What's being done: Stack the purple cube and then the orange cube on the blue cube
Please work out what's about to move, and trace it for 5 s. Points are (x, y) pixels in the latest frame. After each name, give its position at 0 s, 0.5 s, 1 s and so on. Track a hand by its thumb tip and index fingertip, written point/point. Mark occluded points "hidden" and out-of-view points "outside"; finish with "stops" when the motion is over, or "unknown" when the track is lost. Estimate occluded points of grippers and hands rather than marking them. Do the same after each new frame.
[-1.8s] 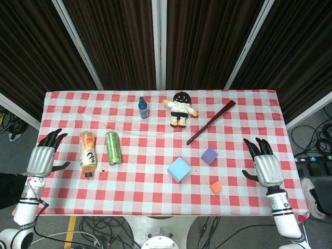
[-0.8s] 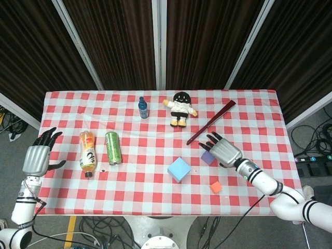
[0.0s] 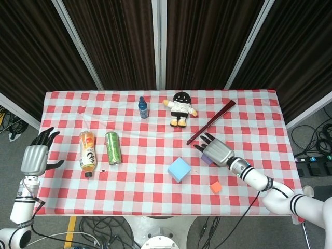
purple cube: (210, 156) (209, 155) (205, 154) (193, 161) (187, 164) (183, 166) stops
left robot hand: (64, 160)/(60, 132) (63, 160)/(59, 132) (63, 160)/(59, 132) (63, 161)/(58, 132) (62, 160)/(57, 132) (61, 159)/(55, 131) stops
right robot hand: (214, 163)/(194, 145) (212, 161)/(194, 143) (208, 160)/(190, 142) (197, 166)/(176, 149) (191, 169)/(170, 153) (187, 171)/(167, 154) (186, 172)/(165, 154) (185, 172)/(164, 154) (185, 172)/(165, 154) (186, 172)/(166, 154) (189, 172)/(165, 148)

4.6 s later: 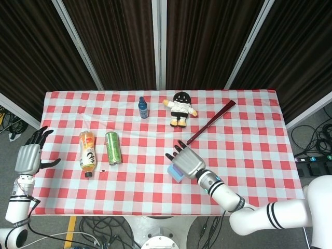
orange cube: hidden hidden (216, 187) (216, 187) (216, 187) (216, 187) (215, 187) (214, 177) (208, 165) (193, 162) (187, 162)
right robot hand: (187, 172)/(166, 154) (189, 172)/(165, 147) (227, 184)/(209, 153) (225, 194)/(206, 171) (220, 195)/(202, 176) (219, 193)/(202, 176) (218, 192)/(202, 175) (217, 182)/(201, 164) (212, 171)/(196, 153) (198, 167)/(179, 151) (192, 166)/(173, 152)

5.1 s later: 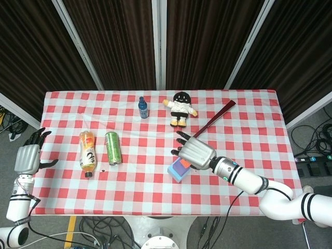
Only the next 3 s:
right robot hand: (190, 166)/(172, 152) (186, 169)/(167, 154) (187, 169)/(167, 154) (186, 168)/(167, 153) (186, 169)/(166, 155) (196, 165)/(172, 145) (231, 158)/(218, 128)

